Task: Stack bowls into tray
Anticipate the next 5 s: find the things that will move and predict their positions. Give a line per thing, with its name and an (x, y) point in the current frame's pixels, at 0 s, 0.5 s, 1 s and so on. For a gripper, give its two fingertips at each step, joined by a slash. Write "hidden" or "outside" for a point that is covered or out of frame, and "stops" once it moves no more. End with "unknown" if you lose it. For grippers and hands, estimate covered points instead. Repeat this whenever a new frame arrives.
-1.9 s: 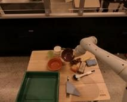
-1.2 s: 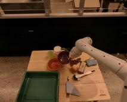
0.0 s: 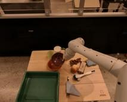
dark purple bowl: (58, 59) (55, 61) (53, 61) (54, 61) (54, 62) (55, 63) (55, 63) (55, 63) (55, 63) (54, 63) (54, 63)
robot's right gripper: (65, 59)/(64, 59) (62, 61)/(60, 61) (60, 61)/(59, 61) (63, 62)/(56, 61) (65, 62)/(53, 60) (65, 62)/(53, 61) (65, 63)/(53, 61) (64, 64)/(53, 61) (63, 64)/(53, 61) (62, 64)/(54, 62) (59, 64)/(56, 63)

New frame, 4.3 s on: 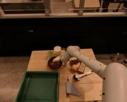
dark purple bowl: (55, 63) (54, 63) (53, 63) (52, 63) (52, 63) (51, 63) (50, 63) (49, 63) (48, 63) (46, 65) (45, 66)
orange bowl: (55, 64) (54, 64) (53, 64) (52, 64) (52, 64) (51, 64) (50, 64) (49, 64) (48, 64) (47, 66) (45, 67)
robot's right gripper: (63, 64)/(53, 61) (60, 64)/(55, 63) (58, 63)/(57, 63) (58, 63)/(57, 63) (58, 62)/(58, 62) (58, 62)/(57, 61) (57, 62)/(56, 62) (56, 62)/(55, 62) (53, 63)/(53, 63) (52, 65)/(51, 65) (50, 67)/(49, 67)

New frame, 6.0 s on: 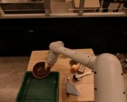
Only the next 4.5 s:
dark purple bowl: (41, 69) (41, 69) (41, 69) (42, 71) (40, 73) (38, 78) (37, 82) (38, 84) (39, 84) (39, 85)
orange bowl: (41, 70) (41, 70) (41, 70) (42, 72) (40, 74) (37, 79) (37, 83) (38, 84) (39, 85) (39, 86)
robot's right gripper: (47, 69)/(47, 69) (48, 69)/(47, 69) (48, 69)/(47, 69) (48, 69)/(47, 70) (47, 71)/(46, 71) (44, 75)/(43, 75) (43, 80)/(42, 80) (45, 81)/(42, 82) (49, 80)/(39, 84) (49, 79)/(38, 84)

